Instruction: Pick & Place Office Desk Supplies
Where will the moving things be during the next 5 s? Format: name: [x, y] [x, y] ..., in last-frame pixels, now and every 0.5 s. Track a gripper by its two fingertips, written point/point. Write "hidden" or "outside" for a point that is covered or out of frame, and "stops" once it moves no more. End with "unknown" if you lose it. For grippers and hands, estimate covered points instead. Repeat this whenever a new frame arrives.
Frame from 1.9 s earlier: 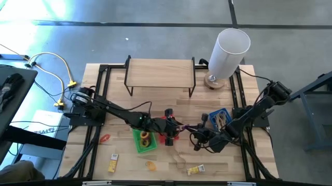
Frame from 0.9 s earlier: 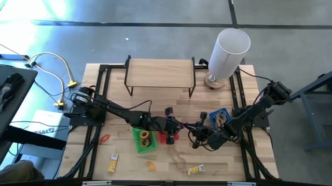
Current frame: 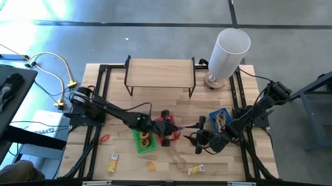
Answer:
purple hair tie: [178, 129] hidden hidden hidden hidden hidden hidden hidden hidden [150, 141] [150, 141]
robot's left gripper: [179, 129]/[179, 129] [150, 140]/[150, 140] [145, 144]/[145, 145] [146, 142]/[146, 143] [146, 142]/[146, 143] [149, 135]/[149, 138] [151, 127]/[152, 132] [154, 118]/[155, 123] [157, 118]/[158, 123] [159, 118]/[161, 123] [160, 118]/[161, 123]
robot's right gripper: [184, 135]/[185, 128] [184, 136]/[185, 128] [184, 137]/[185, 129] [184, 137]/[185, 129] [184, 137]/[185, 129] [184, 135]/[185, 128] [182, 137]/[183, 130] [199, 165]/[195, 159] [206, 167]/[203, 160] [209, 168]/[206, 161] [208, 166]/[205, 159]

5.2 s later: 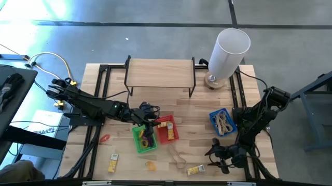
yellow and white glue tube: [196, 170] [196, 170] [196, 170] [196, 170] [196, 170] [196, 170] [196, 170] [196, 170] [194, 169] [192, 165] [189, 162]
robot's left gripper: [160, 118]/[161, 123] [160, 118]/[161, 123] [160, 119]/[161, 124] [159, 122]/[160, 127] [158, 129]/[158, 135] [156, 133]/[156, 138] [158, 135]/[158, 141] [158, 141]/[158, 146] [159, 145]/[159, 150] stops
robot's right gripper: [207, 165]/[205, 156] [207, 165]/[205, 152] [207, 169]/[205, 156] [206, 169]/[203, 156] [206, 173]/[201, 160] [204, 173]/[200, 160] [201, 171]/[197, 158] [198, 173]/[194, 159] [198, 171]/[195, 160] [197, 170]/[195, 164] [197, 171]/[195, 167]

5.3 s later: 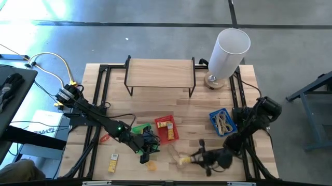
yellow and white glue tube: [187, 160] [171, 142] [167, 130] [165, 131] [166, 132] stops
robot's left gripper: [160, 146]/[160, 151] [161, 147]/[161, 152] [161, 148]/[161, 154] [161, 147]/[161, 153] [161, 148]/[161, 154] [157, 154]/[156, 160] [140, 174]/[137, 181] [143, 181]/outside [152, 181]/outside [152, 174]/[149, 180] [153, 169]/[150, 175]
robot's right gripper: [190, 162]/[189, 158] [173, 145]/[173, 141] [169, 133]/[170, 130] [167, 134]/[169, 131] [166, 136]/[170, 129] [166, 144]/[169, 132] [172, 157]/[172, 143] [174, 161]/[174, 147] [177, 166]/[175, 152] stops

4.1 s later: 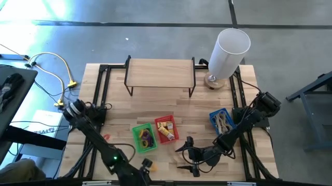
yellow-orange hair tie: [152, 167] [152, 167] [152, 166] hidden hidden hidden [167, 175] [173, 175] [177, 172] [178, 170] [181, 168]
robot's left gripper: [152, 184]/outside [151, 174]/[148, 180] [152, 169]/[150, 174] [151, 167]/[148, 172] [149, 169]/[149, 169] [154, 171]/[154, 171] [170, 179]/[170, 179] [174, 180]/[174, 180] [178, 176]/[178, 176] [180, 173]/[180, 173] [181, 171]/[181, 172]
robot's right gripper: [177, 167]/[175, 152] [178, 168]/[176, 153] [178, 168]/[176, 153] [178, 169]/[176, 154] [179, 171]/[176, 157] [179, 172]/[176, 158] [180, 174]/[176, 160] [185, 182]/[179, 167] [186, 182]/[180, 167] [183, 177]/[179, 167] [182, 175]/[178, 165]

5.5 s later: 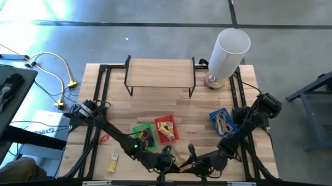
yellow-orange hair tie: [182, 169] [180, 170] [180, 173] [183, 174] [180, 170] [178, 165] [176, 161] [177, 162] [177, 163] [176, 164] hidden
robot's left gripper: [181, 171]/[181, 172] [180, 172]/[180, 174] [180, 170]/[179, 175] [179, 169]/[178, 175] [177, 161]/[176, 167] [177, 161]/[176, 166] [179, 158]/[178, 163] [179, 158]/[179, 162] [178, 160]/[178, 161] [174, 162]/[174, 162] [153, 150]/[153, 151]
robot's right gripper: [181, 172]/[180, 168] [181, 171]/[181, 171] [182, 173]/[182, 173] [186, 176]/[186, 176] [181, 166]/[181, 165] [179, 164]/[179, 163] [179, 162]/[179, 162] [179, 163]/[179, 162] [181, 168]/[180, 164] [183, 176]/[179, 164] [183, 176]/[178, 163]

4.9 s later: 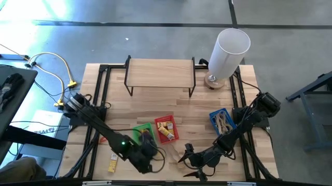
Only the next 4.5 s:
robot's left gripper: [158, 154]/[158, 155] [141, 144]/[141, 145] [140, 139]/[140, 140] [140, 139]/[140, 141] [139, 140]/[140, 142] [140, 139]/[140, 141] [141, 143]/[142, 145] [127, 145]/[129, 147] [114, 131]/[116, 133] [110, 132]/[115, 136]

